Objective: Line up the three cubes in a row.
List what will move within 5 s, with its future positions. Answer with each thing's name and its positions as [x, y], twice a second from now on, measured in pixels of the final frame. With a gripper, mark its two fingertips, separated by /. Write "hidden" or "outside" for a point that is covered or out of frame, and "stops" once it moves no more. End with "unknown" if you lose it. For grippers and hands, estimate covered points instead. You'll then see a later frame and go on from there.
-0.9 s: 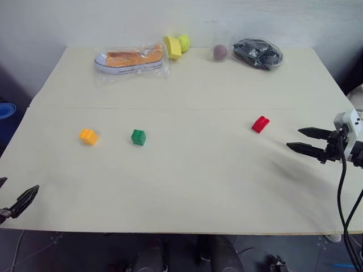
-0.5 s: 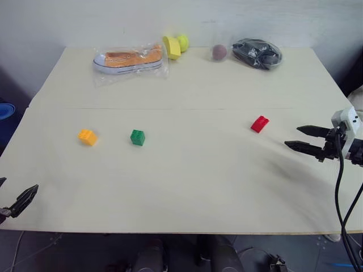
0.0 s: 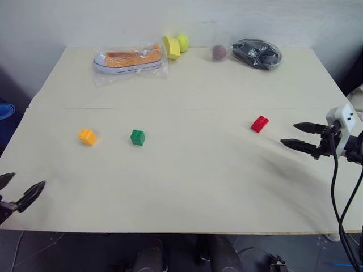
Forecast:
red toy block: [260, 124] [255, 125] [250, 127] [243, 142] [230, 178] [227, 182] [231, 184] stops
green toy block: [138, 137] [137, 137] [136, 138] [137, 137] [137, 137] [137, 137] [143, 136] [143, 136] [143, 136] [143, 136] [176, 182]
yellow-orange toy block: [87, 137] [86, 137] [85, 138] [86, 137] [87, 136] [87, 137] [95, 134] stops
left gripper: [15, 173]/[45, 181] [65, 161]/[86, 178] [114, 148]/[128, 174] [155, 145]/[160, 179] [163, 162]/[161, 197] [137, 154]/[147, 181] [109, 146]/[131, 156] [124, 140]/[147, 146] [135, 134]/[154, 139] [138, 133]/[153, 137] [183, 179]/[184, 193]
right gripper: [293, 125]/[280, 141] [275, 125]/[266, 138] [257, 125]/[252, 136] [241, 138]/[239, 149] [227, 171]/[228, 186] [222, 167]/[225, 191] [225, 143]/[226, 171] [221, 137]/[221, 166] [219, 138]/[218, 167] [219, 139]/[218, 168] [234, 167]/[236, 198]

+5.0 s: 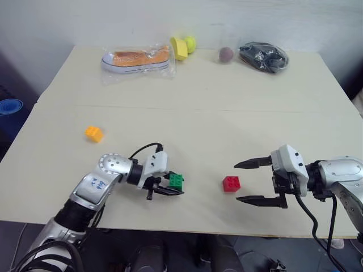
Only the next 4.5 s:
yellow-orange toy block: [94, 134] [95, 133] [93, 135] [92, 135] [94, 134] [95, 135] [119, 163] [131, 174] [133, 177] [132, 179]
left gripper: [183, 179]/[184, 193] [186, 175]/[186, 189] [128, 164]/[144, 181] [78, 140]/[102, 146] [79, 131]/[101, 139] [89, 130]/[104, 136] [121, 156]/[126, 168] [135, 167]/[137, 181] [134, 168]/[132, 189] [115, 167]/[112, 194]
right gripper: [234, 167]/[236, 198] [235, 164]/[236, 195] [222, 151]/[224, 182] [213, 142]/[215, 172] [210, 141]/[211, 170] [209, 142]/[210, 171] [222, 156]/[226, 186] [238, 165]/[240, 194] [246, 166]/[248, 196] [257, 164]/[259, 193]

